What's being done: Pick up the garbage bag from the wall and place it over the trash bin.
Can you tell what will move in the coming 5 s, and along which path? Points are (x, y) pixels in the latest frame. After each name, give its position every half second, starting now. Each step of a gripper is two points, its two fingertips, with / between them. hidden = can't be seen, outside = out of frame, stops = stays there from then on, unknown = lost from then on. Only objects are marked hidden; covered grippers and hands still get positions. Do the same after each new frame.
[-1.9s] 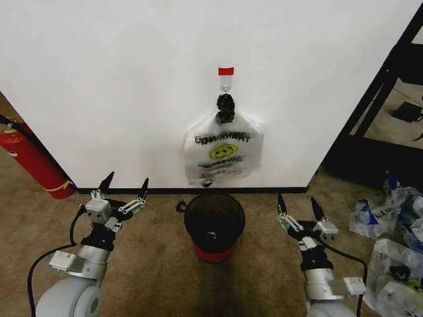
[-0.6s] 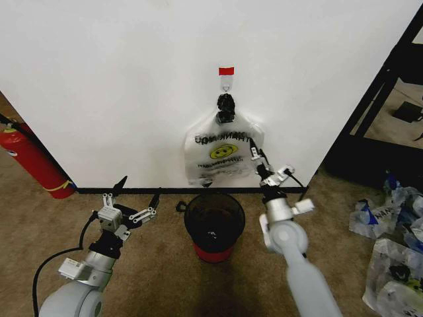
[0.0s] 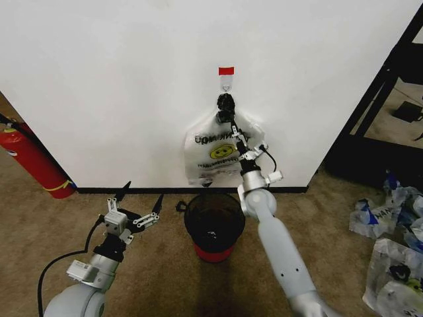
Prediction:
translucent plastic bag with blue handles: (223, 149) (223, 149) (223, 149) (223, 149) (223, 148) (223, 147) (231, 155) (238, 163) (240, 165) (237, 156) (232, 155)
robot's left gripper: (130, 184)/(160, 194) (131, 183)/(160, 193) (127, 180)/(158, 191) (128, 179)/(158, 189) (128, 178)/(158, 189) (130, 177)/(160, 189) (137, 175)/(166, 188) (136, 174)/(166, 186) (136, 172)/(166, 185) (183, 146)/(209, 161) (236, 145)/(257, 164)
robot's right gripper: (241, 129)/(235, 120) (234, 121)/(226, 112) (230, 119)/(225, 113) (226, 115)/(225, 114) (223, 123)/(223, 123) (230, 159)/(230, 159) (245, 188)/(245, 188) (245, 210)/(245, 210) (248, 217)/(248, 217) (262, 191)/(256, 193) (259, 189)/(244, 194)

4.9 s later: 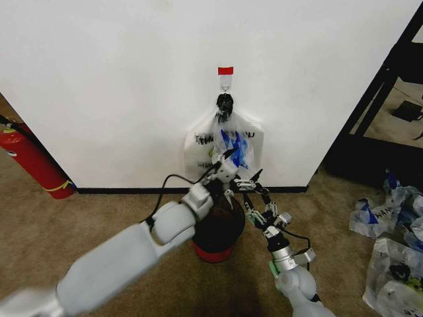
translucent plastic bag with blue handles: (233, 155) (230, 154) (228, 154) (226, 154) (222, 153) (221, 153) (220, 153) (220, 154) (219, 154) (215, 154) (213, 154)
robot's left gripper: (236, 149)/(259, 168) (233, 139)/(250, 159) (232, 152)/(246, 171) (222, 154)/(231, 166) (215, 158)/(215, 159) (216, 159)/(216, 159) (214, 152)/(214, 152) (217, 156)/(218, 156) (214, 155)/(214, 155) (209, 153)/(209, 153) (208, 154)/(208, 154)
robot's right gripper: (260, 189)/(247, 194) (253, 191)/(235, 199) (254, 190)/(235, 199) (257, 189)/(237, 197) (257, 190)/(237, 199) (265, 176)/(243, 185) (265, 151)/(242, 164) (250, 150)/(233, 167) (231, 149)/(219, 166) (220, 152)/(211, 170) (221, 156)/(214, 176)

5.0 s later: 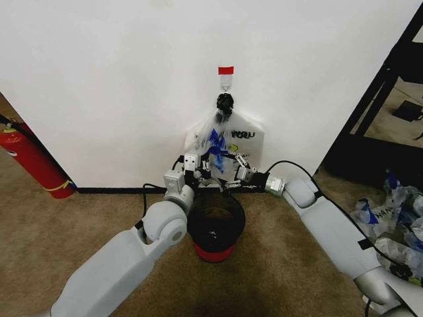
translucent plastic bag with blue handles: (213, 154) (213, 153) (218, 155) (227, 159) (228, 172) (229, 172) (222, 181) (214, 193) (216, 200) (217, 208) (217, 218)
robot's left gripper: (208, 154)/(208, 154) (202, 154)/(202, 154) (204, 154)/(204, 154) (205, 155)/(206, 155) (191, 173)/(191, 173) (182, 174)/(182, 174) (176, 169)/(176, 169) (170, 165)/(170, 165) (177, 184)/(178, 184) (184, 203)/(184, 203) (176, 220)/(176, 220)
robot's right gripper: (221, 156)/(214, 176) (226, 153)/(219, 170) (235, 157)/(232, 163) (252, 159)/(252, 159) (270, 189)/(270, 189) (282, 175)/(282, 175) (277, 180)/(277, 180) (257, 188)/(257, 188) (250, 200)/(250, 200) (256, 215)/(256, 215) (254, 232)/(254, 232)

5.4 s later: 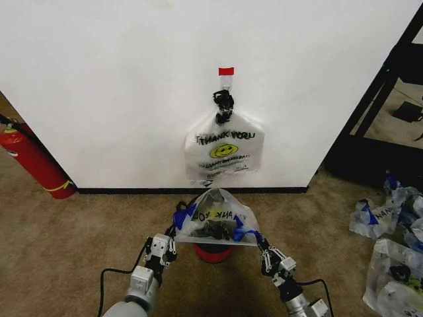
translucent plastic bag with blue handles: (216, 222) (216, 227) (214, 228) (213, 229) (215, 230) (215, 233) (214, 238) (216, 238) (222, 235) (222, 234) (219, 232)
robot's left gripper: (172, 225)/(172, 225) (171, 229)/(171, 229) (172, 228)/(172, 228) (166, 230)/(166, 230) (169, 228)/(169, 228) (171, 234)/(171, 234) (161, 233)/(171, 239) (159, 248)/(177, 267) (164, 224)/(184, 240) (167, 226)/(187, 242) (168, 231)/(187, 247)
robot's right gripper: (258, 234)/(258, 234) (259, 237)/(259, 237) (254, 240)/(253, 240) (252, 242)/(252, 242) (256, 228)/(256, 228) (255, 227)/(255, 227) (265, 233)/(257, 239) (265, 240)/(250, 263) (260, 233)/(244, 256) (250, 218)/(235, 242) (246, 190)/(228, 204)

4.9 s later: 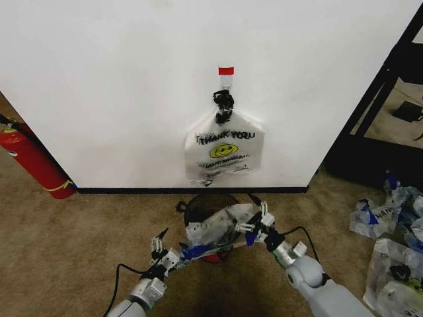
robot's left gripper: (167, 230)/(186, 246) (170, 232)/(188, 248) (176, 233)/(195, 251) (205, 228)/(222, 255) (191, 216)/(208, 240) (194, 222)/(209, 250) (199, 221)/(213, 253) (201, 216)/(216, 244) (189, 208)/(204, 224) (192, 205)/(212, 224) (198, 206)/(218, 228)
robot's right gripper: (246, 193)/(228, 208) (239, 184)/(221, 193) (239, 183)/(220, 191) (242, 188)/(223, 197) (246, 185)/(227, 194) (245, 184)/(226, 193) (243, 184)/(223, 193) (243, 187)/(225, 199) (245, 187)/(226, 199) (244, 185)/(225, 202) (251, 194)/(232, 211)

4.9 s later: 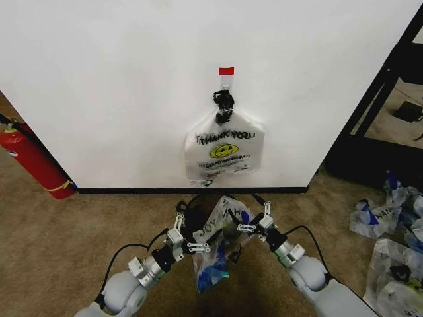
translucent plastic bag with blue handles: (221, 239) (222, 239) (222, 239) (222, 239) (222, 238) (221, 232) (220, 227) (219, 228) (218, 235) stops
black and red trash bin: (214, 227) (214, 227) (214, 227) (214, 227) (213, 226) (207, 226) (201, 225) (198, 227) (195, 230) stops
robot's left gripper: (201, 208)/(221, 230) (173, 180)/(194, 194) (178, 191)/(197, 201) (179, 200)/(199, 207) (187, 207)/(197, 209) (178, 207)/(179, 207) (174, 216)/(175, 216) (161, 240)/(162, 239) (164, 238)/(165, 237) (161, 231)/(174, 220) (150, 229)/(171, 213)
robot's right gripper: (250, 193)/(231, 210) (274, 160)/(248, 174) (356, 174)/(319, 168) (354, 186)/(315, 178) (344, 192)/(307, 184) (326, 190)/(292, 184) (316, 190)/(283, 185) (307, 196)/(276, 193) (299, 198)/(271, 195) (267, 219)/(246, 216) (241, 216)/(223, 215)

